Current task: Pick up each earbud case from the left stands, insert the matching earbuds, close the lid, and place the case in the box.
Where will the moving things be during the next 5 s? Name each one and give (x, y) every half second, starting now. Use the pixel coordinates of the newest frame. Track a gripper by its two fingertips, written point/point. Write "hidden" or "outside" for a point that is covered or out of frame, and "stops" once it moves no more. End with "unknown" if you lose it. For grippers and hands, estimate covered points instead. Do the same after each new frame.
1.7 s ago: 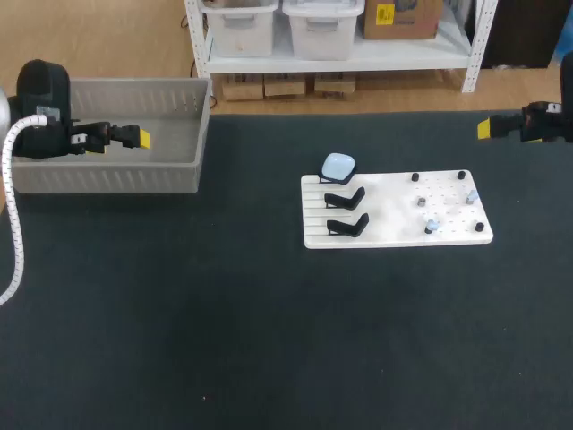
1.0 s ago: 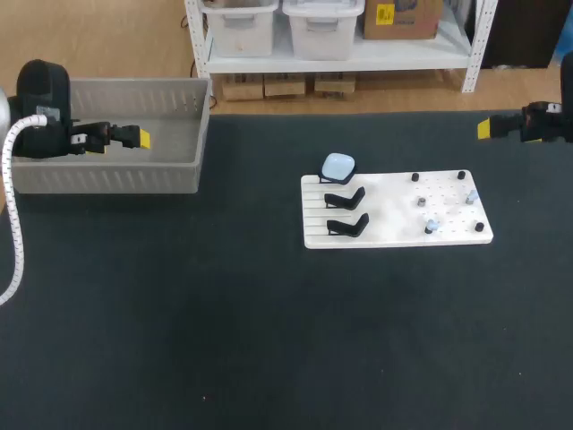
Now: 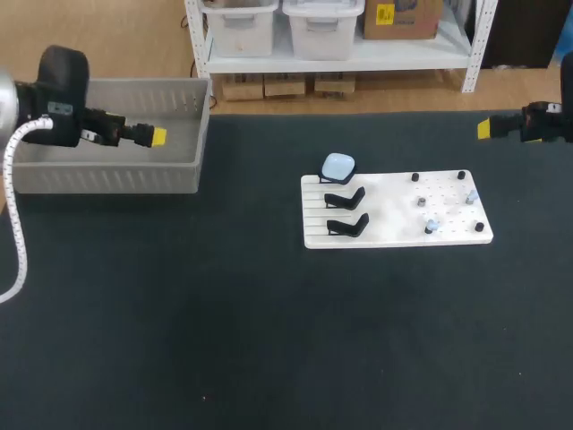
robot's left gripper: (124, 124)/(161, 136) (156, 121)/(184, 142) (163, 114)/(187, 137) (182, 120)/(197, 152) (216, 116)/(223, 152) (248, 129)/(252, 162) (264, 140)/(269, 174) (281, 148)/(285, 181) (292, 151)/(295, 180) (302, 158)/(304, 181) (310, 157)/(313, 179)

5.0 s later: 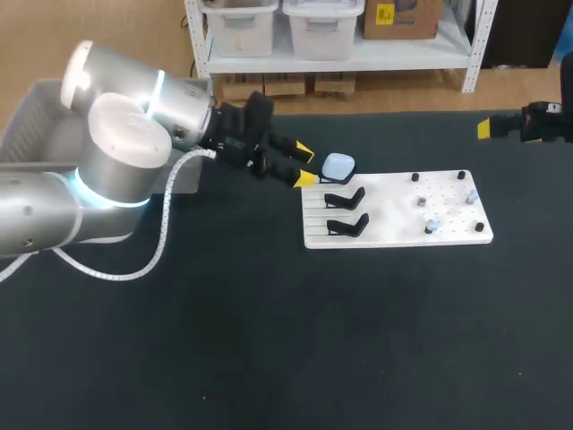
light blue earbud case: (338, 167) (338, 167) (338, 167) (338, 167) (338, 167) (338, 167) (332, 156) (324, 144) (319, 129) (320, 120) (321, 124)
robot's left gripper: (310, 157)/(313, 179) (317, 161)/(319, 178) (323, 162)/(324, 177) (325, 163)/(327, 176) (328, 164)/(330, 177) (331, 162)/(333, 179) (334, 162)/(335, 176) (331, 154)/(332, 162) (313, 131)/(313, 138) (320, 117)/(320, 126) (319, 121)/(320, 130)

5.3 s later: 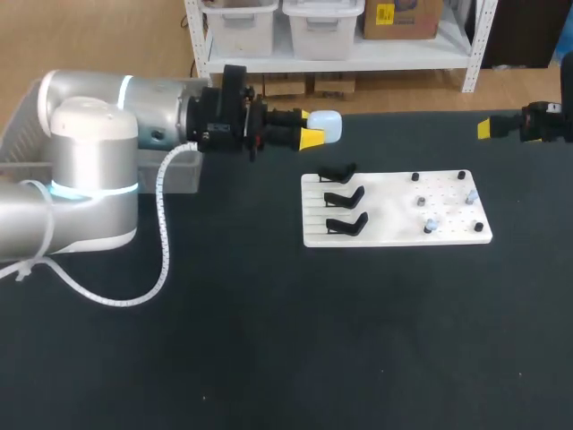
robot's right gripper: (481, 134)/(521, 136) (481, 134)/(521, 136) (447, 138)/(485, 135) (393, 150)/(430, 143) (345, 152)/(382, 143) (330, 145)/(370, 139) (332, 142)/(373, 138) (332, 140)/(374, 137) (332, 136)/(374, 135) (332, 127)/(376, 126) (348, 108)/(392, 99)

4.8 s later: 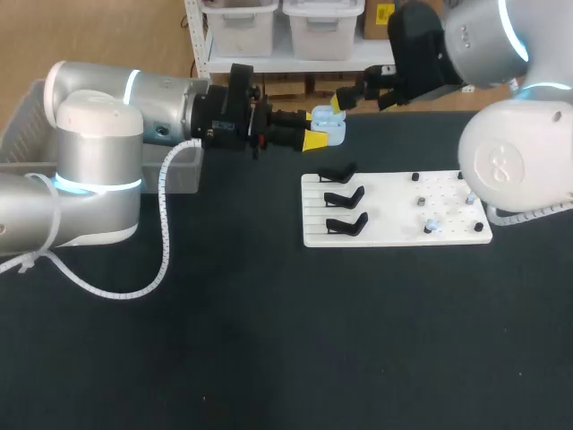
light blue earbud case: (329, 126) (331, 124) (336, 125) (340, 130) stops
robot's left gripper: (327, 127)/(327, 137) (328, 128)/(328, 138) (337, 124)/(336, 135) (339, 133)/(339, 144) stops
robot's right gripper: (336, 109)/(379, 105) (376, 122)/(422, 109) (419, 142)/(470, 129) (442, 171)/(491, 155) (453, 184)/(501, 166) (455, 192)/(503, 175) (453, 192)/(501, 175) (454, 200)/(502, 182) (460, 202)/(497, 189) (462, 198)/(485, 191) (466, 201)/(482, 196)

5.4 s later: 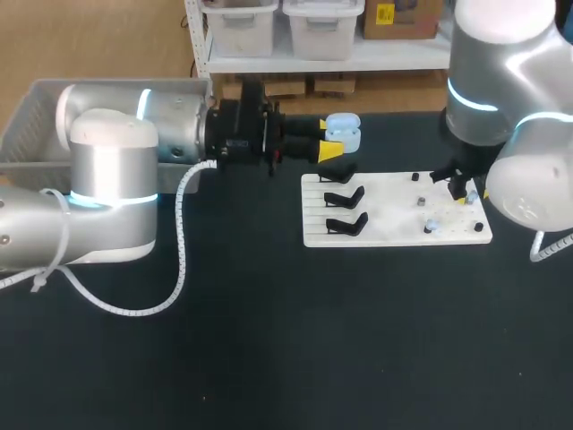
light blue earbud case: (343, 133) (343, 133) (343, 133) (343, 133) (343, 133) (343, 133) (344, 138) (346, 150) (349, 153) (351, 156) (353, 158)
light blue earbud: (472, 196) (473, 196) (474, 195) (472, 183) (468, 173) (459, 168) (448, 158) (434, 144) (424, 144) (414, 144) (399, 143)
robot's left gripper: (342, 135)/(342, 145) (342, 135)/(342, 145) (342, 135)/(342, 145) (342, 135)/(342, 145) (342, 135)/(342, 145) (342, 135)/(342, 145) (344, 137)/(344, 149) (346, 150)/(346, 162) (351, 158)/(352, 170) stops
robot's right gripper: (464, 201)/(480, 195) (466, 199)/(479, 194) (469, 198)/(479, 195) (478, 189)/(488, 186) (457, 174)/(468, 170) (457, 174)/(468, 170) (443, 156)/(455, 155) (430, 147)/(443, 146) (414, 148)/(427, 149) (411, 148)/(424, 148) (396, 142)/(409, 144)

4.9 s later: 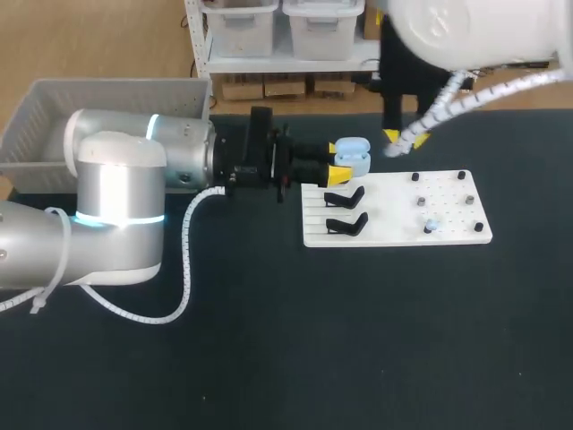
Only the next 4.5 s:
light blue earbud: (406, 143) (372, 141) (360, 138) (359, 139) (356, 144) (355, 145) (353, 143) (353, 145) (355, 150) (355, 152)
robot's right gripper: (404, 146)/(417, 147) (372, 141)/(383, 144) (360, 138)/(370, 140) (359, 139)/(369, 142) (356, 142)/(365, 145) (356, 146)/(365, 149) (355, 138)/(364, 142) (354, 142)/(363, 146) (357, 148)/(366, 153) (356, 153)/(365, 157)

